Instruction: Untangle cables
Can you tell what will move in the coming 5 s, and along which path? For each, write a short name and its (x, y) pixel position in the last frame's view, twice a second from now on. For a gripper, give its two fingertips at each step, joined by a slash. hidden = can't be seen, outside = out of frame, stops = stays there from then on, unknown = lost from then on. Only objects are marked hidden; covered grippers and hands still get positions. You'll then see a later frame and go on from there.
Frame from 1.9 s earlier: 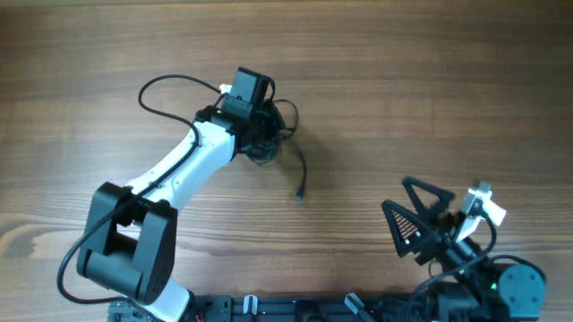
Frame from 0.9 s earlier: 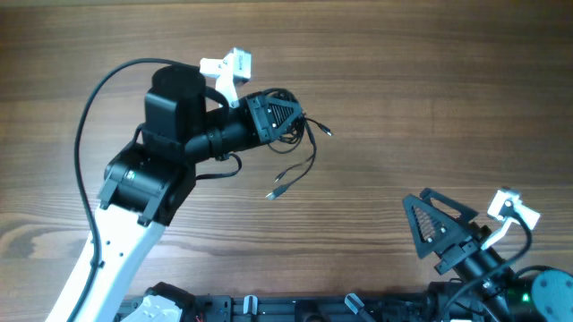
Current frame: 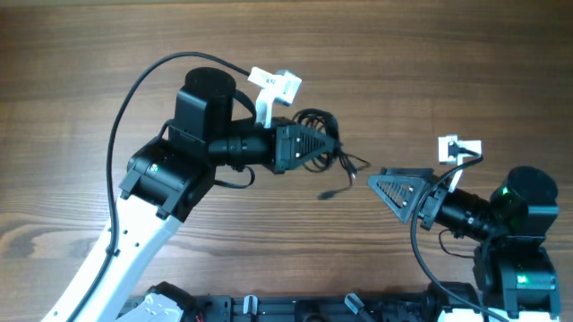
tangled black cables: (324, 145) (331, 167) (331, 171) (331, 175) (330, 173) (328, 168) (331, 164) (312, 160) (284, 158) (281, 166) (283, 165)
robot's left gripper: (330, 142)/(330, 143) (334, 154)/(334, 154) (335, 154)/(335, 154) (337, 149)/(337, 149) (337, 150)/(337, 149) (338, 151)/(338, 151) (337, 150)/(337, 150) (276, 147)/(276, 147) (275, 134)/(275, 134) (276, 136)/(276, 136) (282, 140)/(282, 140)
robot's right gripper: (371, 177)/(382, 171) (369, 170)/(382, 155) (366, 183)/(372, 163) (352, 183)/(356, 165) (343, 168)/(345, 158) (345, 158)/(345, 158) (347, 147)/(347, 147) (369, 141)/(369, 141) (343, 157)/(356, 156) (315, 162)/(323, 161) (313, 160)/(320, 162)

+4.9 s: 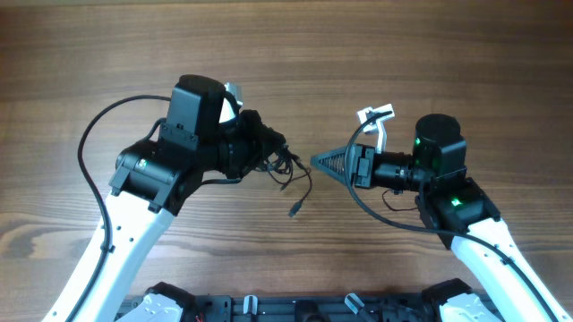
tangled black cables: (283, 165) (284, 164) (284, 164) (285, 164) (288, 164) (292, 165) (292, 169) (283, 169) (274, 171) (264, 174) (255, 177)
robot's left gripper: (281, 139)/(281, 139) (283, 136)/(283, 136) (284, 136)/(284, 136) (285, 136)/(285, 136) (289, 138)/(289, 138) (295, 142)/(295, 142) (300, 136)/(300, 136) (292, 130)/(293, 130) (269, 123)/(270, 122) (236, 155)/(238, 152) (250, 166)/(272, 146)
robot's right gripper: (313, 161)/(320, 161) (305, 164)/(312, 168) (305, 157)/(311, 164) (301, 148)/(307, 157) (297, 157)/(297, 158) (296, 149)/(296, 149) (293, 154)/(295, 157) (295, 148)/(304, 155) (295, 168)/(307, 168) (291, 173)/(307, 171) (293, 173)/(313, 175)

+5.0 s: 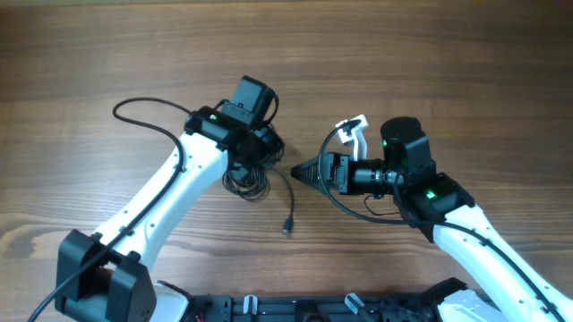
tangled black cables: (255, 177) (253, 175) (251, 174) (251, 174) (251, 174) (250, 174) (250, 174) (252, 177) (252, 151) stops
robot's left gripper: (250, 166)/(272, 146) (190, 166)/(216, 141) (183, 175)/(214, 144) (170, 182)/(199, 147) (170, 181)/(199, 146) (170, 182)/(199, 146) (170, 182)/(200, 146) (179, 180)/(209, 145) (221, 172)/(247, 149) (238, 163)/(239, 162) (230, 161)/(231, 161)
robot's right gripper: (293, 173)/(313, 175) (290, 175)/(313, 177) (256, 151)/(295, 150) (248, 163)/(263, 165) (241, 169)/(258, 169) (246, 165)/(261, 165) (253, 166)/(260, 166) (255, 168)/(256, 168) (254, 141)/(254, 141) (256, 146)/(257, 146) (255, 135)/(255, 135)

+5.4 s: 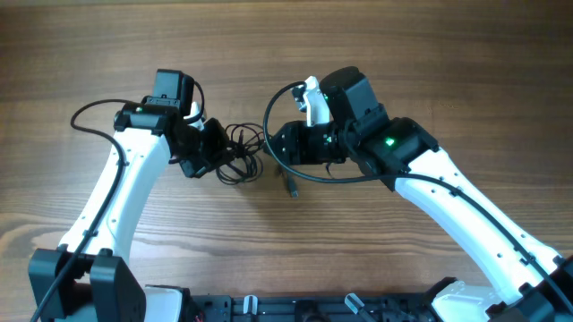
tangled black cables: (246, 155) (264, 149) (268, 150) (265, 154) (261, 159) (261, 161) (265, 160) (266, 160) (272, 164) (281, 148) (282, 164)
robot's left gripper: (230, 158)/(230, 158) (255, 146)/(255, 146) (259, 148)/(259, 147) (266, 147)/(266, 147) (266, 147)/(267, 147) (258, 151)/(259, 151) (261, 150)/(261, 150) (269, 149)/(269, 149) (262, 152)/(262, 152) (237, 158)/(237, 158) (233, 160)/(233, 160)
robot's right gripper: (266, 148)/(277, 149) (259, 154)/(276, 156) (267, 143)/(281, 146) (270, 141)/(283, 143) (271, 145)/(271, 145) (277, 135)/(277, 135) (278, 135)/(290, 138) (279, 138)/(294, 142) (285, 142)/(286, 142) (301, 120)/(302, 120) (339, 129)/(355, 138)

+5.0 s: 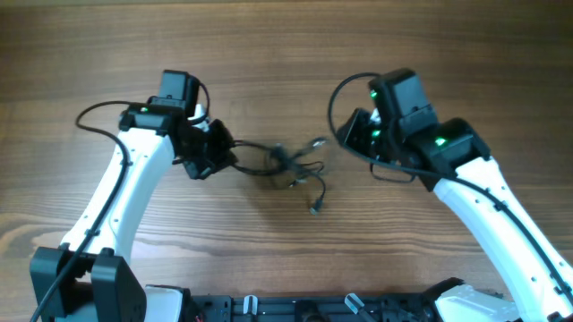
tangled black cables: (282, 164) (274, 162) (276, 164) (274, 164) (267, 140) (270, 154) (271, 160) stops
robot's left gripper: (233, 160)/(233, 160) (238, 150)/(238, 150) (251, 149)/(252, 149) (250, 150)/(250, 150) (218, 158)/(219, 158) (211, 158)/(213, 157) (230, 152)/(230, 152) stops
robot's right gripper: (339, 129)/(355, 138) (298, 132)/(328, 140) (275, 146)/(297, 153) (275, 148)/(275, 148) (313, 104)/(313, 104) (330, 108)/(330, 108) (294, 139)/(322, 150) (275, 168)/(296, 172) (279, 157)/(301, 163) (288, 158)/(290, 159) (273, 160)/(273, 160)

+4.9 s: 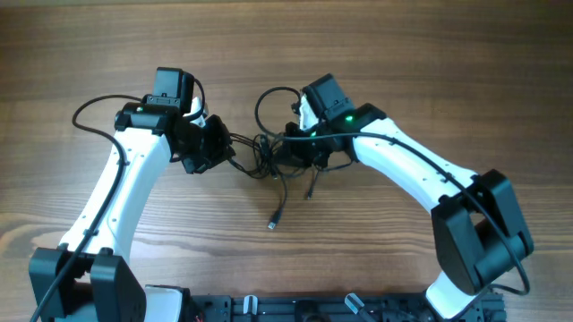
tangled black cables: (271, 162) (271, 169) (273, 171) (273, 170) (274, 164) (273, 164) (281, 168) (294, 160) (284, 167) stops
robot's left gripper: (231, 154)/(232, 153) (232, 154)/(233, 153) (233, 154)/(234, 153) (238, 153)/(239, 152) (217, 164)/(217, 163) (214, 159)/(215, 159) (219, 155)/(220, 155) (273, 133)/(273, 133) (274, 134)/(274, 134) (264, 139)/(264, 139) (233, 150)/(234, 149)
robot's right gripper: (275, 159)/(275, 160) (282, 179)/(282, 180) (292, 181)/(292, 181) (308, 181)/(309, 181) (311, 147)/(311, 147) (331, 149)/(332, 149) (326, 129)/(362, 141) (300, 147)/(339, 151) (280, 168)/(296, 169) (290, 166)/(292, 167) (295, 133)/(300, 134)

